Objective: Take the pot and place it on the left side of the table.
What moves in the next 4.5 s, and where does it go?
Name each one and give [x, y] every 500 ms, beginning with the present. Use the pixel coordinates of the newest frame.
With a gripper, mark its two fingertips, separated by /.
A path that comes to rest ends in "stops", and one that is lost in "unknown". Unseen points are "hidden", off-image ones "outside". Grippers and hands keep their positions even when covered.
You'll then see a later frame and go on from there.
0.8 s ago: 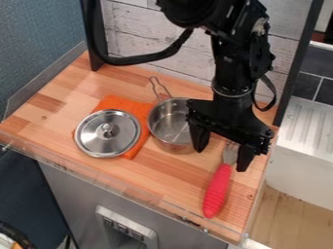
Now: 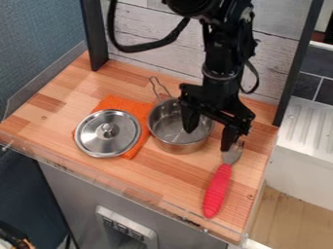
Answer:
small steel pot: [180, 124] [179, 124] [176, 122] [166, 100] [135, 91] [79, 97] [64, 89] [63, 91] [63, 96] [63, 96]
black robot gripper: [188, 133]/[224, 151] [185, 136]/[213, 151] [195, 144]/[202, 150] [190, 115]/[196, 120] [162, 101]/[169, 104] [109, 103]/[118, 104] [93, 93]/[102, 94] [90, 95]/[99, 95] [89, 99]/[98, 100] [86, 81]/[113, 81]

